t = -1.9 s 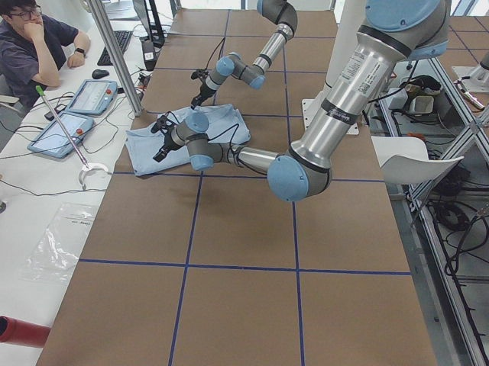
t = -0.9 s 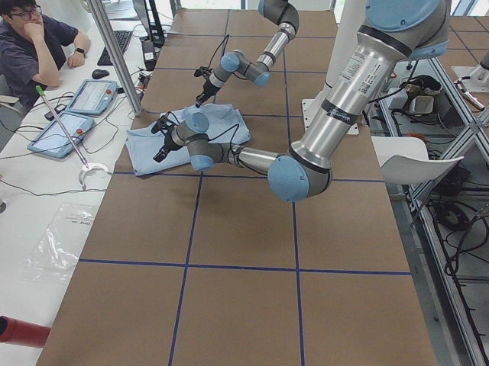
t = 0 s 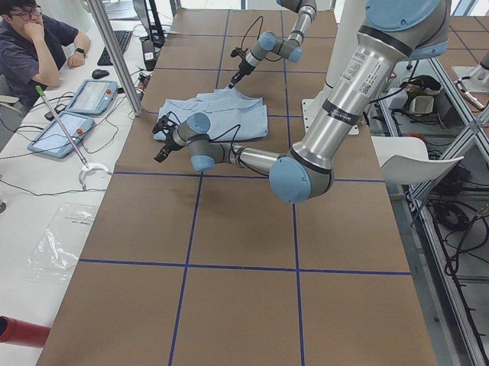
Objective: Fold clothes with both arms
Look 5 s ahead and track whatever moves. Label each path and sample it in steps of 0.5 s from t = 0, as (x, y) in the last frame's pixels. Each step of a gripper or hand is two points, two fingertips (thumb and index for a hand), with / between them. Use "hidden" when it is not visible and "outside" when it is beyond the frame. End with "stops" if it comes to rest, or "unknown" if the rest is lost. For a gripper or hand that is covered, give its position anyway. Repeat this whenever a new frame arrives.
robot's right gripper: (230, 88)/(230, 88) (227, 86)/(228, 85) (222, 80)/(226, 74) (231, 88)/(233, 76) (234, 100)/(232, 85) (234, 104)/(231, 89) (235, 106)/(231, 91) (234, 105)/(231, 90) (230, 96)/(227, 80) (229, 79)/(226, 64) (230, 74)/(227, 60)

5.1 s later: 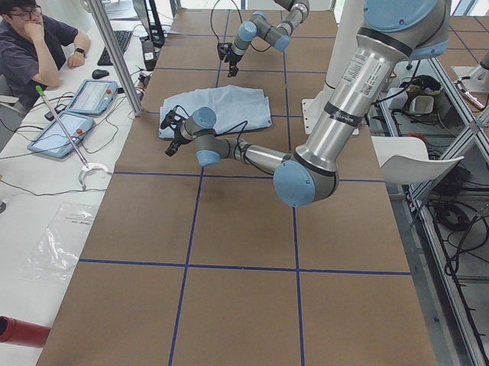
human hand on the left: (27, 25)/(39, 21) (27, 25)/(39, 21) (32, 27)/(44, 22) (51, 32)/(60, 27) (69, 37)/(76, 32) (67, 48)/(72, 44) (60, 58)/(64, 54) (62, 57)/(66, 53) stops
human hand on the right: (67, 63)/(70, 68) (67, 63)/(70, 68) (67, 62)/(70, 68) (68, 62)/(71, 67) (69, 62)/(72, 66) (51, 61)/(51, 69) (34, 59)/(31, 69) (34, 54)/(28, 62) (35, 52)/(29, 58) (38, 51)/(32, 58) (40, 52)/(34, 58)
robot's left gripper: (167, 152)/(176, 138) (197, 134)/(202, 118) (235, 126)/(237, 111) (256, 129)/(256, 114) (263, 131)/(263, 118) (263, 127)/(263, 124) stops
robot's right gripper: (229, 77)/(226, 63) (232, 80)/(229, 70) (234, 77)/(233, 69) (234, 77)/(233, 69) (234, 77)/(233, 70) (234, 77)/(233, 70) (234, 78)/(234, 71) (240, 87)/(245, 81) (250, 95)/(258, 90) (253, 96)/(262, 91) (258, 99)/(268, 93)

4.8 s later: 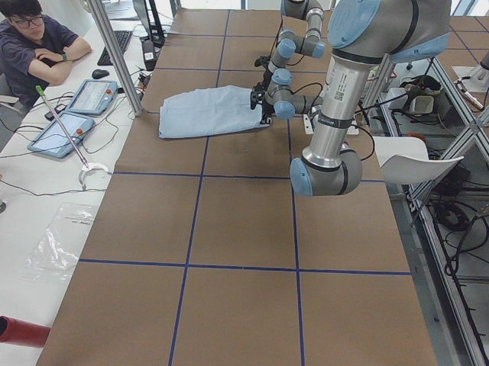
light blue shirt: (215, 112) (215, 112) (215, 112) (215, 112) (215, 112) (215, 112) (222, 110) (231, 108) (231, 108) (230, 108) (227, 109)
robot's left gripper: (262, 123)/(262, 123) (261, 123)/(261, 123) (261, 123)/(261, 123) (261, 123)/(261, 123) (261, 123)/(261, 123) (261, 122)/(261, 122) (264, 111)/(264, 111) (274, 94)/(274, 94) (268, 91)/(268, 91) (236, 100)/(236, 100) (216, 109)/(216, 109)
robot's right gripper: (256, 98)/(266, 92) (260, 100)/(270, 95) (260, 101)/(270, 96) (259, 103)/(268, 98) (259, 101)/(261, 100) (259, 100)/(259, 100) (266, 88)/(266, 88) (282, 75)/(283, 75) (273, 69)/(273, 69) (244, 74)/(244, 74) (224, 83)/(224, 83)

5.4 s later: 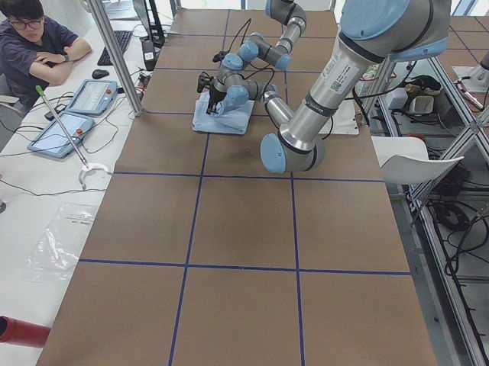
robot's left gripper: (208, 114)/(208, 114) (199, 119)/(199, 119) (197, 121)/(197, 120) (193, 121)/(196, 111) (203, 128)/(208, 116) (199, 131)/(203, 120) (185, 130)/(188, 120) (177, 125)/(180, 115) (188, 119)/(194, 108) (195, 117)/(202, 105) (195, 113)/(203, 101)
robot's right gripper: (215, 91)/(215, 91) (208, 92)/(209, 92) (205, 96)/(206, 95) (202, 93)/(209, 88) (210, 82)/(215, 74) (211, 81)/(215, 73) (211, 81)/(216, 73) (212, 81)/(217, 73) (222, 81)/(226, 72) (239, 90)/(243, 82) (246, 93)/(250, 86)

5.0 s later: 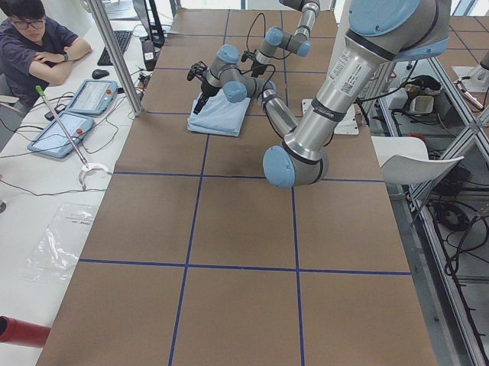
robot's left gripper: (195, 113)/(203, 102) (195, 113)/(203, 101) (196, 114)/(203, 102) (206, 116)/(214, 105) (214, 128)/(224, 117) (198, 151)/(213, 140) (197, 182)/(210, 168) (201, 214)/(213, 195) (211, 254)/(221, 229) (218, 261)/(227, 235) (219, 262)/(228, 236)
robot's right gripper: (246, 93)/(250, 86) (248, 97)/(251, 89) (244, 92)/(248, 84) (233, 59)/(236, 50) (225, 29)/(223, 19) (230, 12)/(228, 3) (236, 11)/(235, 2) (244, 10)/(244, 2) (253, 10)/(253, 2) stops

